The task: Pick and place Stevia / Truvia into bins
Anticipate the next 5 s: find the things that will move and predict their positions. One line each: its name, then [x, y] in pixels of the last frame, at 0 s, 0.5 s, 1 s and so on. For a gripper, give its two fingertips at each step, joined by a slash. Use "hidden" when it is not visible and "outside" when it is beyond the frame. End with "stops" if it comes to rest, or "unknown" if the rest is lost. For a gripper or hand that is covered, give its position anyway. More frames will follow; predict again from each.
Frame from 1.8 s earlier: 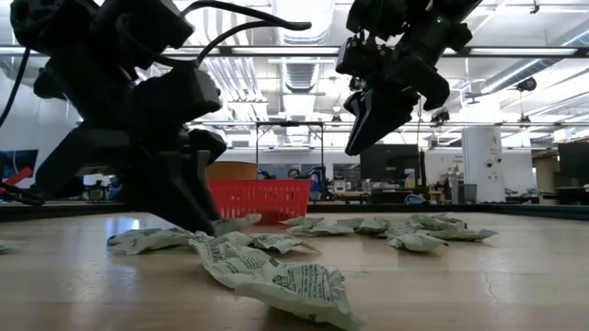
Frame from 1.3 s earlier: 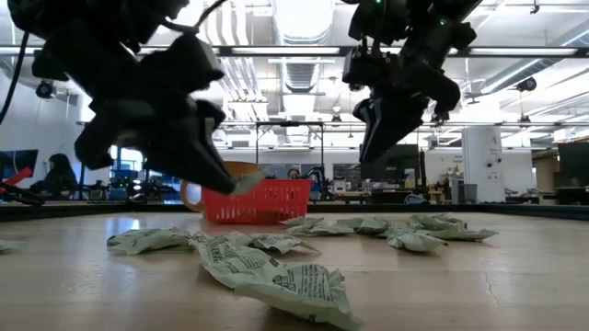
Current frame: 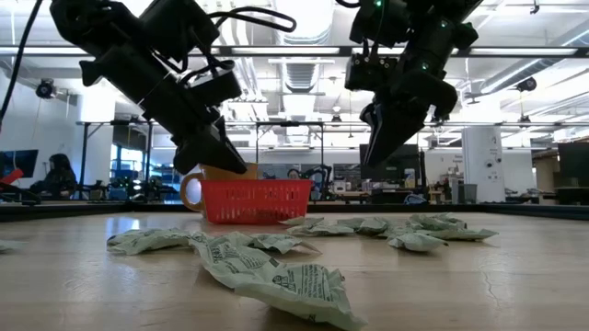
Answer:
pale green sweetener packet: [442, 219] [442, 219] [442, 219] [442, 219] [442, 219] [442, 219] [442, 219] [443, 218] [445, 218] [398, 183] [337, 145]
robot's left gripper: [242, 166]/[242, 169] [225, 167]/[224, 176] [222, 139]/[222, 145] [222, 131]/[222, 136] [218, 110]/[217, 114] [208, 75]/[203, 76] [202, 67]/[196, 66] [201, 69]/[196, 68] [200, 72]/[194, 72] [169, 116]/[161, 118] [128, 154]/[115, 153]
robot's right gripper: [371, 166]/[369, 166] [422, 200]/[420, 200] [431, 212]/[429, 211] [425, 216]/[423, 215] [427, 218]/[426, 217] [416, 209]/[416, 209] [433, 213]/[433, 213] [432, 223]/[429, 221] [430, 221]/[430, 221] [406, 203]/[406, 203] [317, 137]/[317, 137]

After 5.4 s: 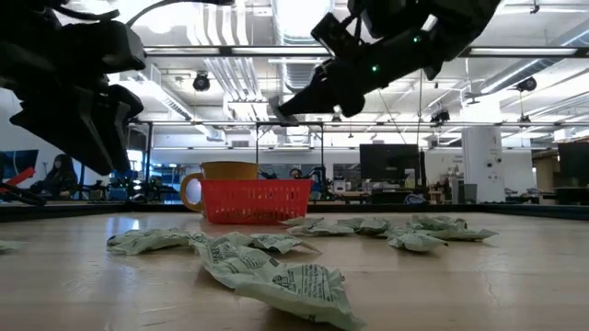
pale green sweetener packet: [282, 112] [276, 127] hidden hidden hidden hidden hidden hidden hidden hidden hidden
pale green sweetener packet: [147, 236] [147, 236] [147, 236] [147, 236] [147, 236] [147, 236] [151, 235] [154, 230] [161, 220] [198, 157] [226, 143]
robot's left gripper: [125, 169]/[111, 170] [128, 167]/[114, 168] [156, 147]/[143, 145] [140, 205]/[118, 209] [147, 211]/[125, 217] [144, 220]/[122, 227] [141, 234]/[120, 242] [129, 241]/[123, 244] [142, 223]/[142, 223] [186, 144]/[186, 144] [225, 150]/[225, 150]
robot's right gripper: [280, 113]/[280, 113] [273, 134]/[273, 134] [281, 139]/[282, 137] [326, 156]/[324, 155] [334, 156]/[332, 156] [334, 157]/[333, 156] [334, 157]/[333, 156] [337, 159]/[335, 158] [342, 163]/[340, 162] stops

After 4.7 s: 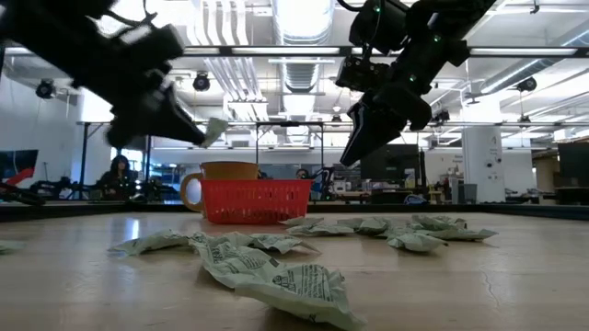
pale green sweetener packet: [213, 132] [236, 151] hidden hidden hidden hidden hidden hidden hidden hidden hidden
pale green sweetener packet: [434, 222] [434, 222] [434, 222] [434, 222] [433, 222] [431, 222] [429, 222] [421, 217] [412, 211] [357, 169] [302, 126]
robot's left gripper: [202, 138]/[202, 138] [225, 155]/[225, 155] [221, 160]/[222, 167] [219, 148]/[218, 154] [218, 140]/[217, 146] [218, 139]/[216, 145] [217, 140]/[216, 146] [217, 140]/[216, 146] [215, 143]/[213, 149] [155, 188]/[148, 192] [139, 197]/[130, 198]
robot's right gripper: [345, 163]/[344, 163] [346, 164]/[345, 164] [357, 171]/[356, 171] [419, 196]/[418, 196] [432, 209]/[434, 208] [426, 215]/[427, 214] [422, 218]/[426, 215] [430, 225]/[431, 224] [413, 210]/[413, 210] [366, 171]/[366, 170] [304, 122]/[305, 122]

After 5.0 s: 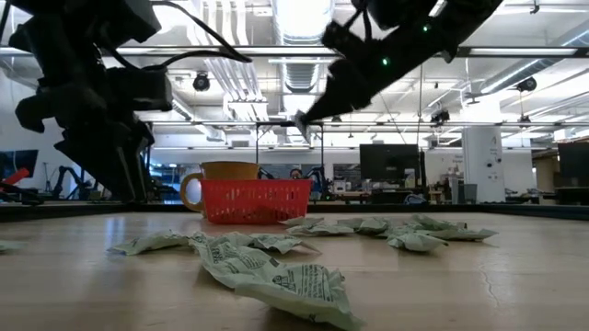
pale green sweetener packet: [5, 246] [5, 246] [5, 246] [5, 246] [5, 246] [4, 245] [84, 207] [185, 160] [239, 152] [247, 150] hidden
robot's left gripper: [139, 197]/[130, 198] [141, 200]/[132, 202] [140, 201]/[132, 203] [91, 184]/[61, 177] [7, 242]/outside outside [61, 209]/[61, 209] [199, 115]/[199, 116] [238, 141]/[238, 142] [241, 143]/[241, 146] [235, 144]/[236, 153]
robot's right gripper: [304, 122]/[305, 122] [286, 133]/[286, 133] [288, 140]/[291, 139] [320, 150]/[320, 148] [321, 151]/[321, 149] [322, 151]/[322, 149] [322, 151]/[322, 150] [322, 151]/[322, 150] [322, 152]/[322, 150] [322, 152]/[322, 150] [382, 190]/[379, 188]

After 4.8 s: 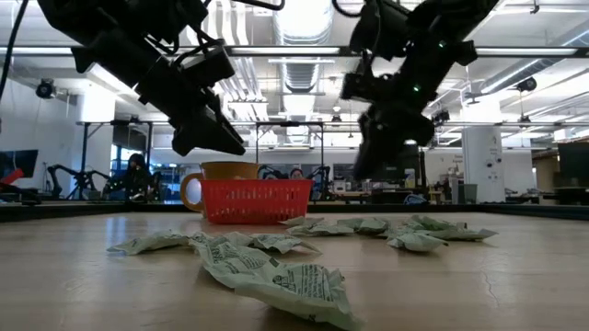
pale green sweetener packet: [414, 225] [414, 225] [417, 223] [416, 222] [400, 212] [356, 185] [313, 159] hidden hidden hidden hidden
robot's left gripper: [239, 142]/[241, 150] [234, 144]/[234, 154] [233, 143]/[233, 153] [231, 146]/[230, 156] [228, 148]/[227, 158] [217, 134]/[216, 142] [179, 132]/[169, 132] [170, 165]/[157, 167] [187, 166]/[171, 166] [190, 216]/[166, 221] [172, 238]/[156, 242]
robot's right gripper: [355, 177]/[354, 175] [400, 194]/[398, 195] [429, 217]/[428, 217] [417, 221]/[417, 221] [418, 229]/[418, 229] [386, 204]/[386, 204] [310, 144]/[310, 144] [284, 157]/[284, 157] [295, 163]/[297, 157] [330, 149]/[329, 145] [336, 152]/[335, 148]

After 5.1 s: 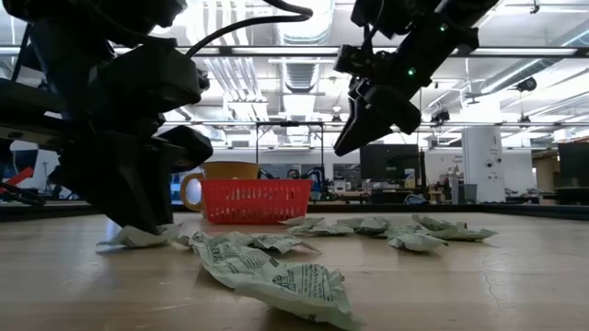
pale green sweetener packet: [141, 236] [179, 198] [224, 139] hidden hidden hidden hidden hidden hidden hidden hidden
robot's left gripper: [165, 240]/[157, 242] [192, 195]/[191, 196] [227, 131]/[227, 132] [245, 152]/[246, 157] [233, 133]/[234, 143] [217, 114]/[218, 121] stops
robot's right gripper: [338, 153]/[337, 150] [394, 186]/[393, 185] [354, 164]/[353, 164] [350, 169]/[349, 170] [332, 199]/[330, 199] [323, 203]/[328, 203] [318, 217]/[322, 217] [313, 213]/[318, 215] [315, 216]/[319, 219] [332, 228]/[336, 228] [318, 214]/[323, 215]

